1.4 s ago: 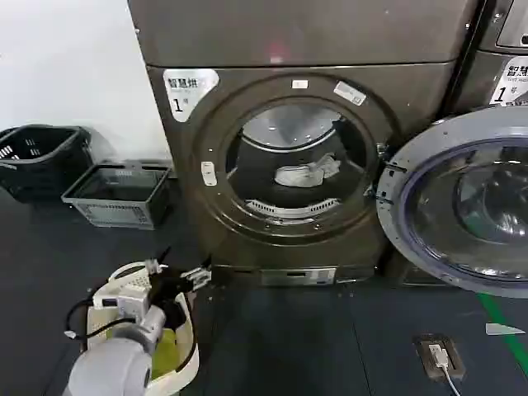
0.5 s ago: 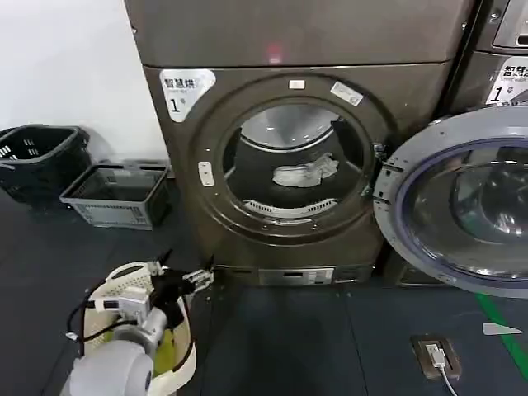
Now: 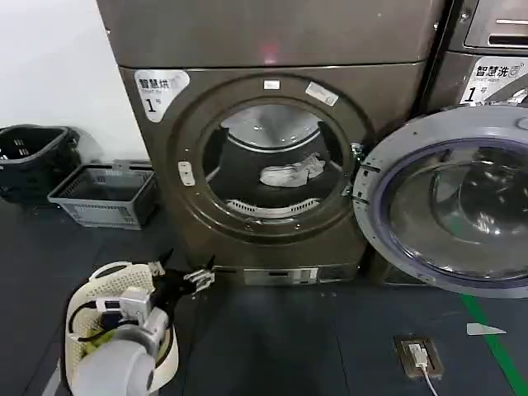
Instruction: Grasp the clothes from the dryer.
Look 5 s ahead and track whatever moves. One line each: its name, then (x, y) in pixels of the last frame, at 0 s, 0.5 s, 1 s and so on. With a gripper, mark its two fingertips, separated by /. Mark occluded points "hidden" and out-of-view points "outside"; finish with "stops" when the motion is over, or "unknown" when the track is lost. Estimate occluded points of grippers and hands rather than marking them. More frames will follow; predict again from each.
light grey cloth: (292, 172) (282, 173) (271, 173) (261, 173) (250, 173) (251, 173) (249, 177) (251, 182) (250, 188) (247, 196) (243, 204)

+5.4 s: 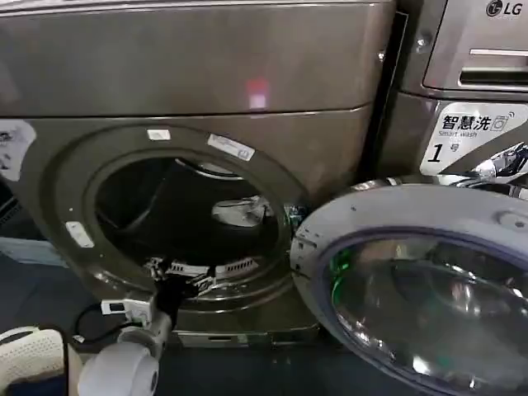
light grey cloth: (243, 211) (238, 220) (233, 230) (230, 239) stops
robot's left gripper: (180, 262)/(212, 266) (179, 262)/(211, 266) (179, 260)/(210, 264) (185, 250)/(216, 253) (198, 234)/(225, 235) (203, 223)/(227, 224) (214, 202)/(236, 208) (232, 185)/(242, 206) (242, 206)/(243, 229) (248, 222)/(247, 244) (247, 228)/(249, 250)

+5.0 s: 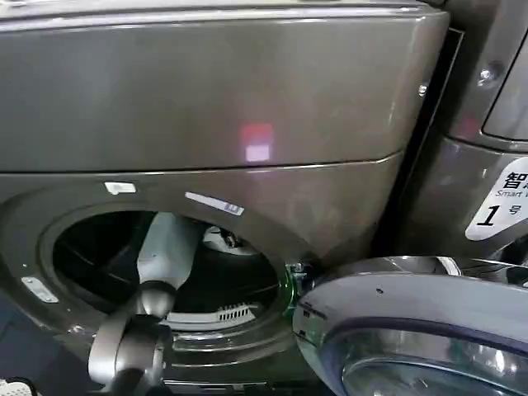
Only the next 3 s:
robot's left gripper: (247, 228)/(249, 250) (243, 238)/(247, 258) (245, 248)/(247, 254) (249, 255)/(249, 255) (256, 234)/(256, 234) (250, 182)/(250, 182) (228, 173)/(228, 173)

